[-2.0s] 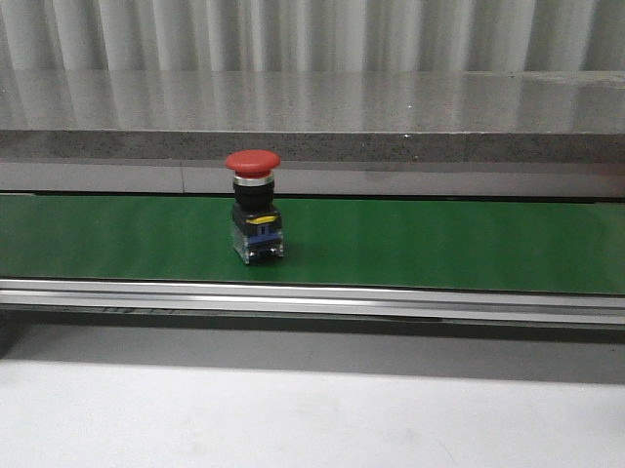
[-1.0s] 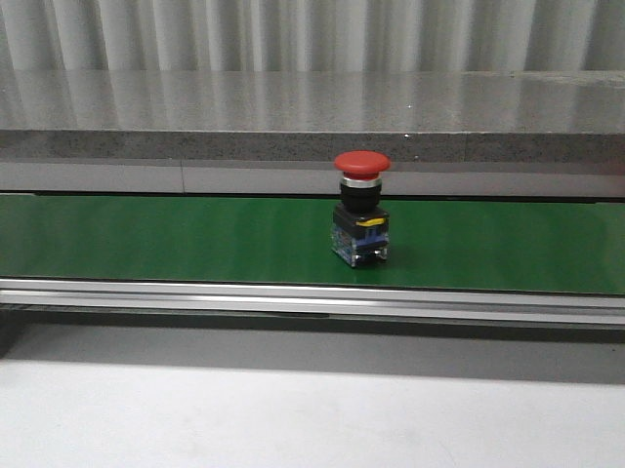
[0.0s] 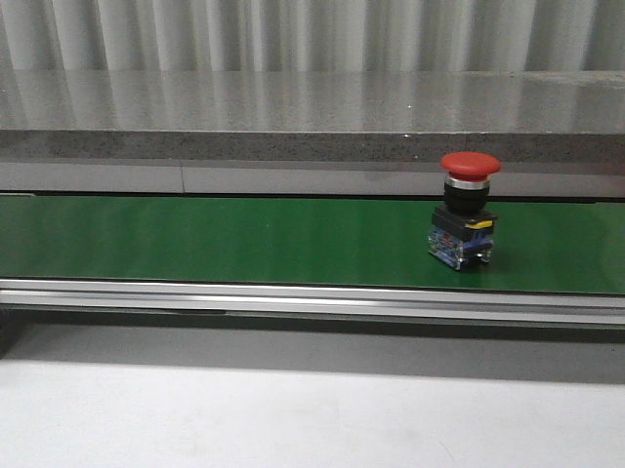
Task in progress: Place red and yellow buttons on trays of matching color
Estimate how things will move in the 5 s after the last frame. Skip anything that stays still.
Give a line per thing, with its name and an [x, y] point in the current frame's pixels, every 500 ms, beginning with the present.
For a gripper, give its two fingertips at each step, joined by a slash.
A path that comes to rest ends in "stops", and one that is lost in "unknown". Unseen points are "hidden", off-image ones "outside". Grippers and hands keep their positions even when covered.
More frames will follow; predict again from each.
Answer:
red push button: [465, 211] [519, 212] [576, 213] [617, 214] hidden hidden hidden hidden hidden hidden hidden

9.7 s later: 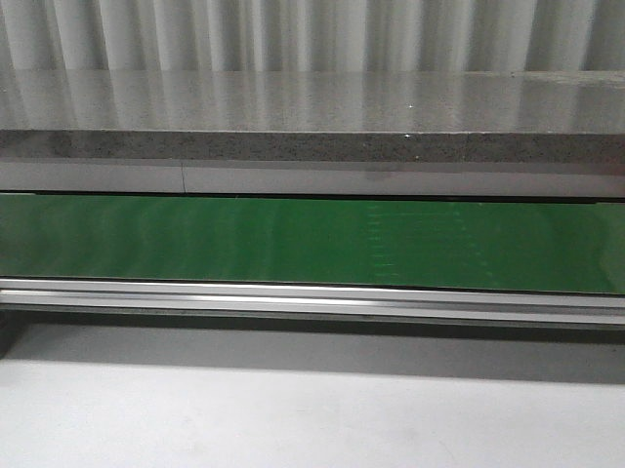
red push button: hidden hidden [0, 194] [9, 194] [46, 195] [92, 196] [140, 196] [189, 197] [238, 198] [286, 199] [334, 200]

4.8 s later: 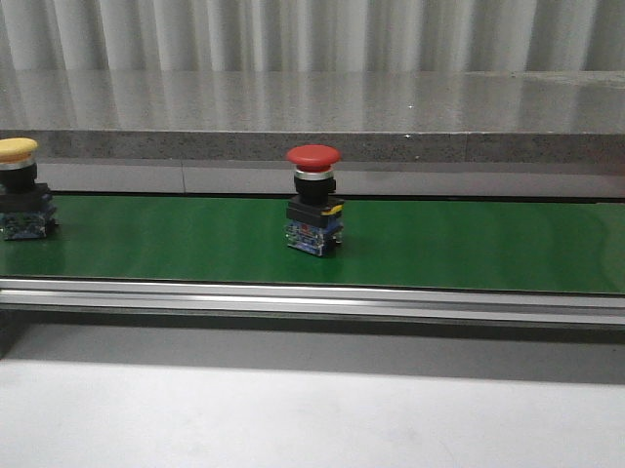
red push button: [314, 200] [363, 201] [416, 202] [466, 203] [502, 200] [512, 185] hidden hidden hidden hidden hidden
yellow push button: [20, 189] [63, 190] [110, 191] [154, 192] [199, 192] [246, 193] [293, 193] [341, 194] [388, 195] [436, 196] [488, 197]
robot's right gripper: outside outside outside [520, 157]/[577, 158] [496, 193]/[522, 191] [568, 111]/[602, 114] outside outside outside outside outside

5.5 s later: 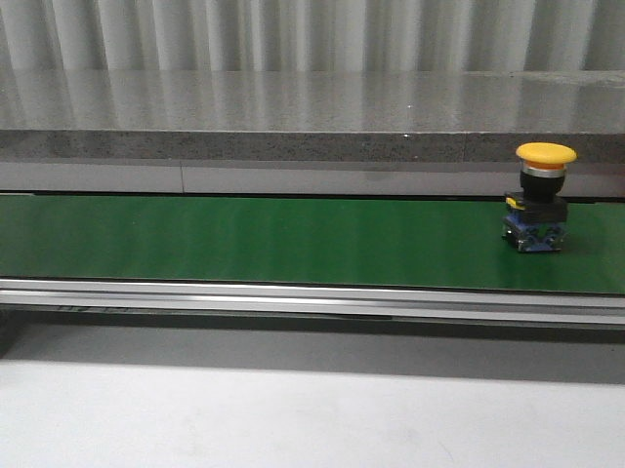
yellow push button: [539, 198] [595, 199] [623, 189] [623, 143] hidden hidden hidden hidden hidden hidden hidden
robot's right gripper: outside outside [623, 185]/outside outside outside outside outside outside outside outside outside

